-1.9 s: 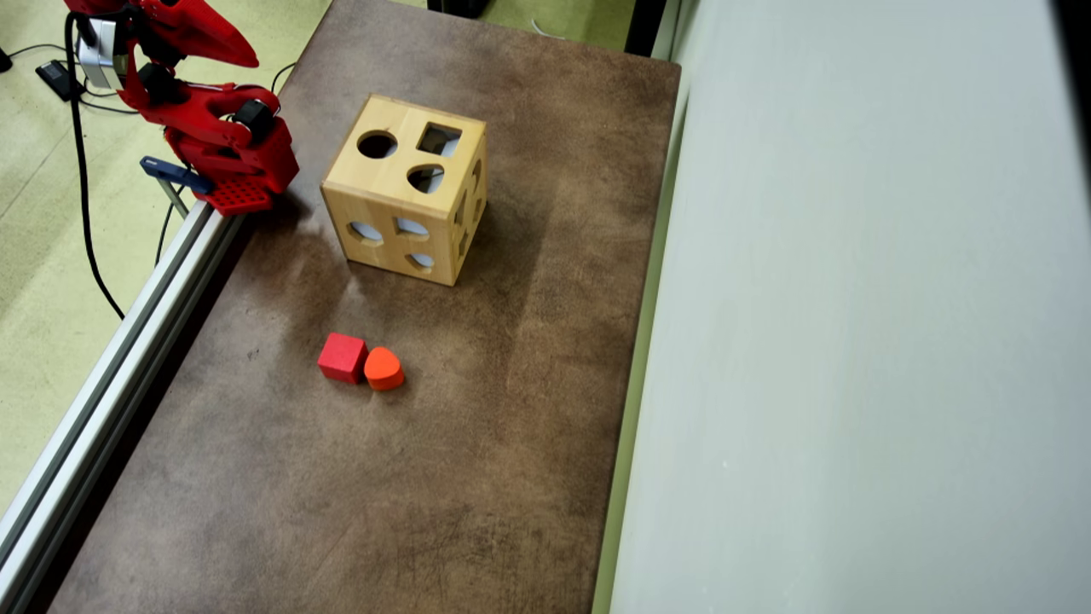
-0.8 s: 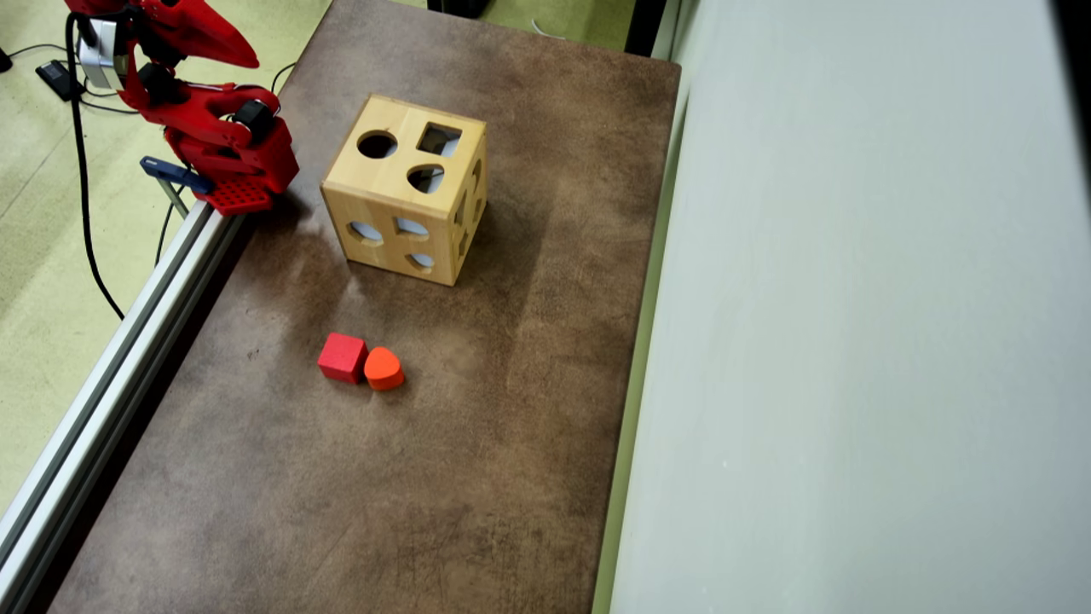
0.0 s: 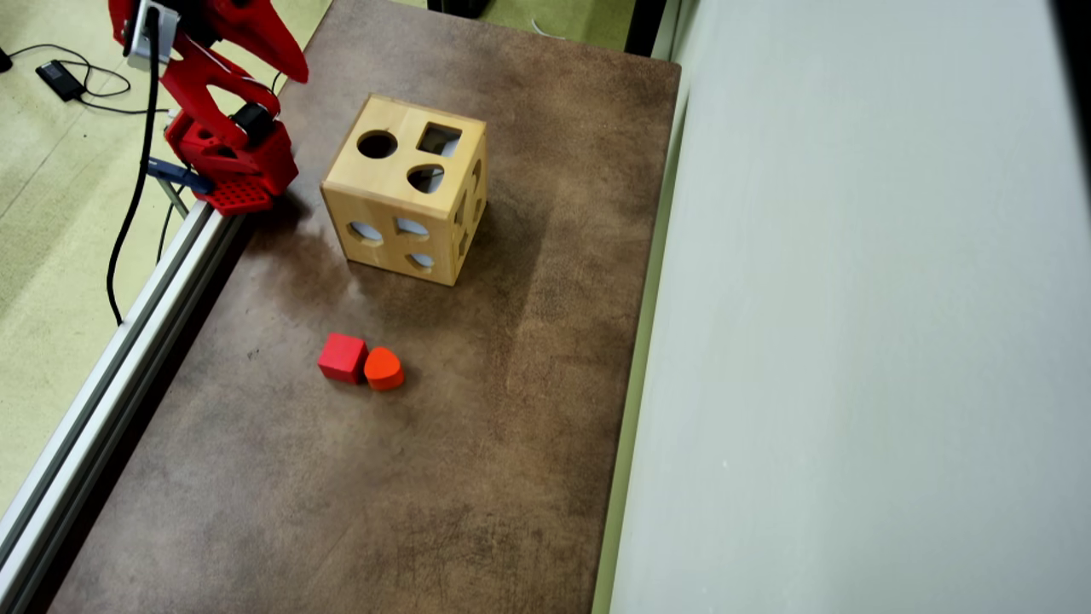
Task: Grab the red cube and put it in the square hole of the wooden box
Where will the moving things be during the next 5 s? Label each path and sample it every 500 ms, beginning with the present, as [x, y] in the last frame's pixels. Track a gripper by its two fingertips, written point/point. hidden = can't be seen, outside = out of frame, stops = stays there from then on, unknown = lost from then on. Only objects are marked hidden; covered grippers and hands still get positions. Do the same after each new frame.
gripper: [312, 87]/[313, 87] [316, 182]/[317, 182] [366, 267]/[367, 266] [333, 311]/[335, 311] [332, 312]/[332, 313] [339, 316]/[338, 318] [339, 317]/[338, 318] [325, 327]/[308, 358] [334, 323]/[312, 359] [350, 340]/[329, 376] [351, 342]/[330, 378]

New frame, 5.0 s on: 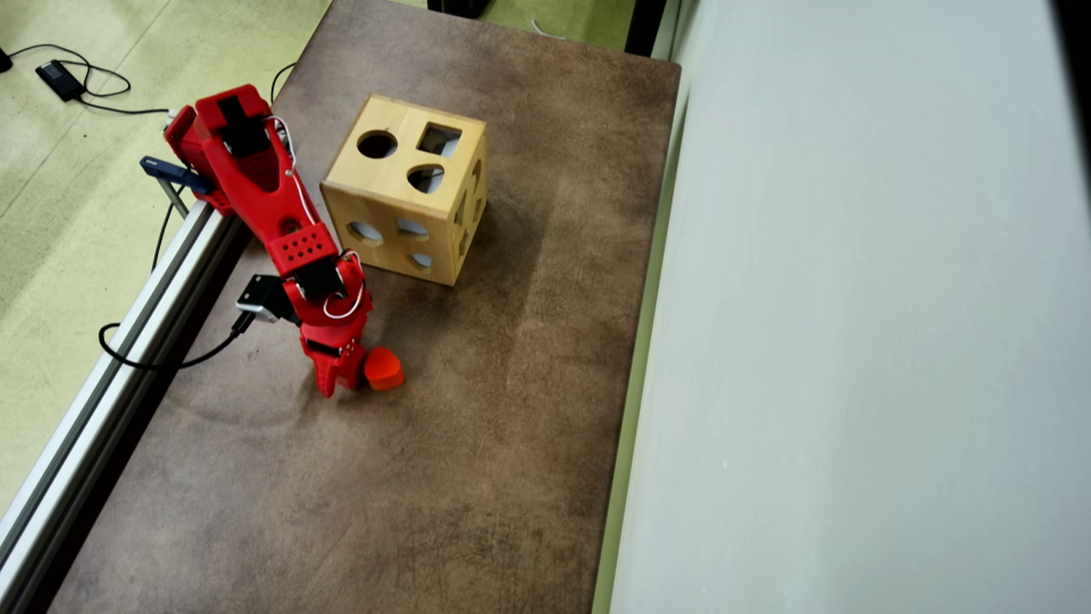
red cube: [343, 365] [345, 358] [346, 353] [346, 353] [344, 347] [344, 342] [348, 305] [363, 220] [407, 136] [435, 98] [439, 103]
gripper: [351, 342]/[330, 378] [363, 334]/[353, 355] [363, 334]/[353, 355] [363, 334]/[352, 356] [358, 325]/[347, 348] [356, 321]/[345, 342] [350, 300]/[339, 322] [374, 212]/[378, 226] [412, 123]/[430, 119] [431, 88]/[452, 83] [433, 94]/[454, 97]

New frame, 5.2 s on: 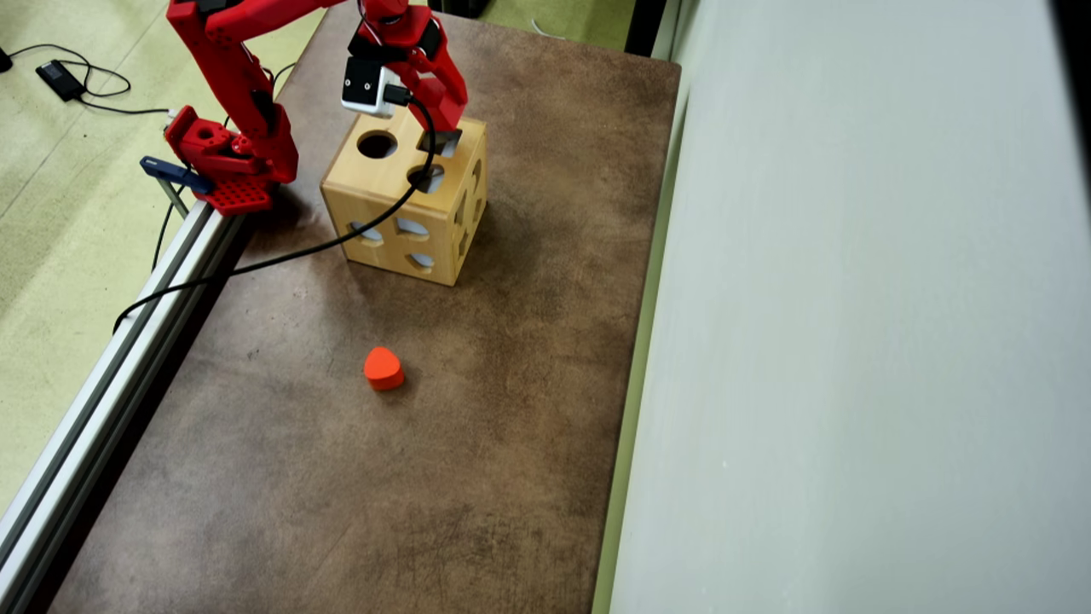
red cube: [438, 107] [439, 114] [440, 122] [438, 132] [437, 133] [434, 133] [427, 133] [421, 134] [425, 140] [437, 139] [437, 135]
gripper: [429, 95]/[451, 99] [425, 109]/[447, 115] [425, 115]/[449, 118] [418, 133]/[442, 138] [410, 131]/[434, 137] [409, 131]/[433, 138] [409, 130]/[432, 137] [399, 126]/[422, 134] [403, 133]/[425, 143] [425, 133]/[447, 140] [427, 115]/[449, 121]

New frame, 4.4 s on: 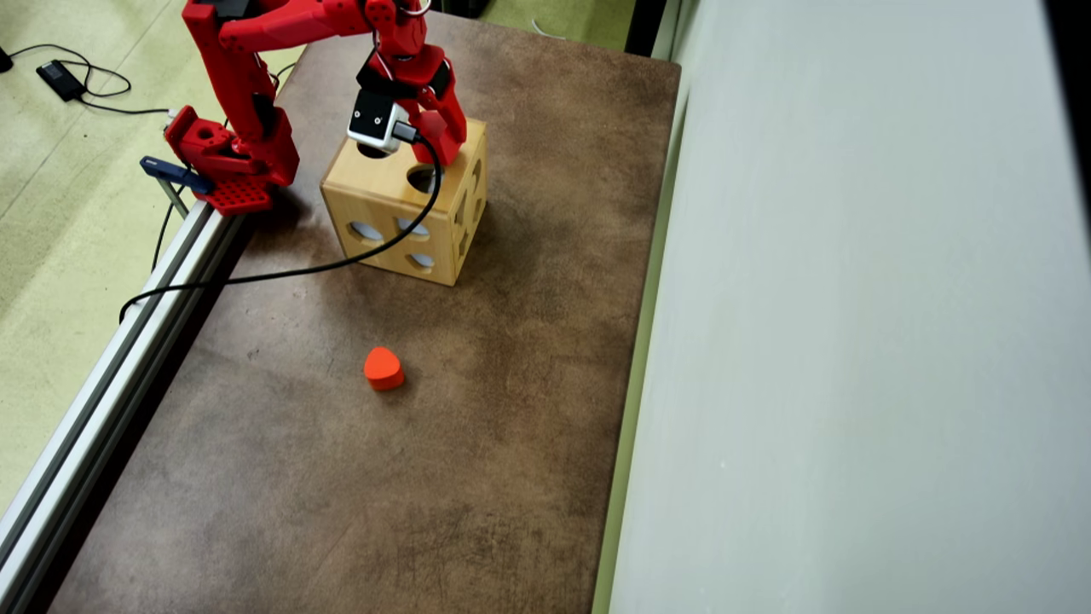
gripper: [425, 135]/[447, 143] [427, 115]/[449, 121] [426, 115]/[448, 122] [426, 115]/[448, 122] [426, 113]/[463, 124] [443, 95]/[480, 102] [427, 95]/[464, 104] [427, 114]/[462, 127] [456, 136]/[490, 150] [447, 150]/[481, 167] [438, 144]/[442, 145]

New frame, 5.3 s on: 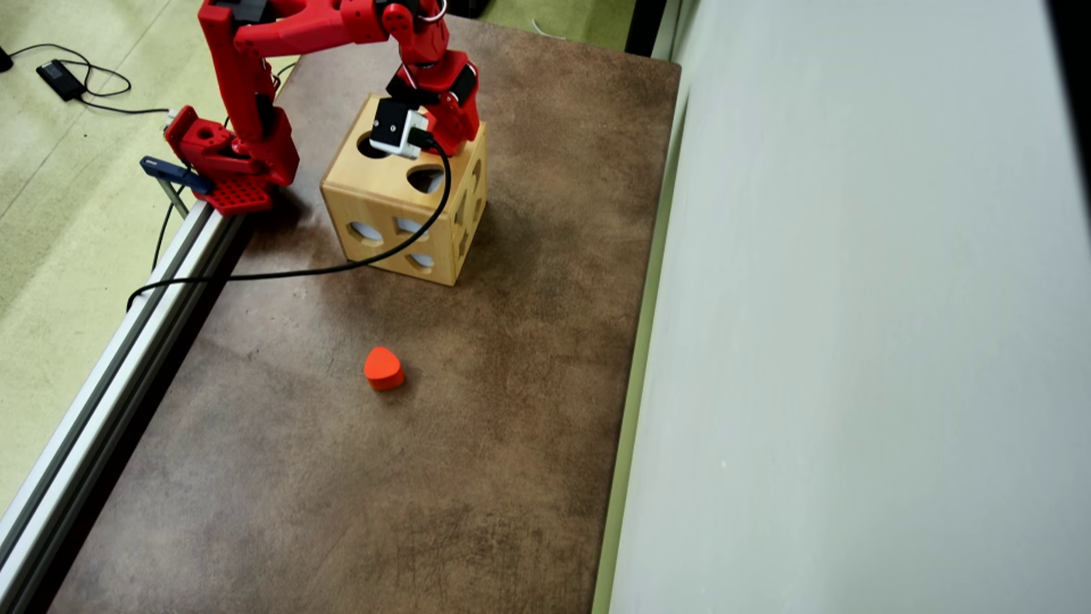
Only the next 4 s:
gripper: [439, 143]/[441, 144] [442, 124]/[467, 134] [454, 102]/[494, 112] [409, 104]/[450, 118] [398, 121]/[441, 134] [423, 119]/[439, 121] [425, 116]/[426, 116] [403, 122]/[423, 126] [400, 127]/[422, 133]

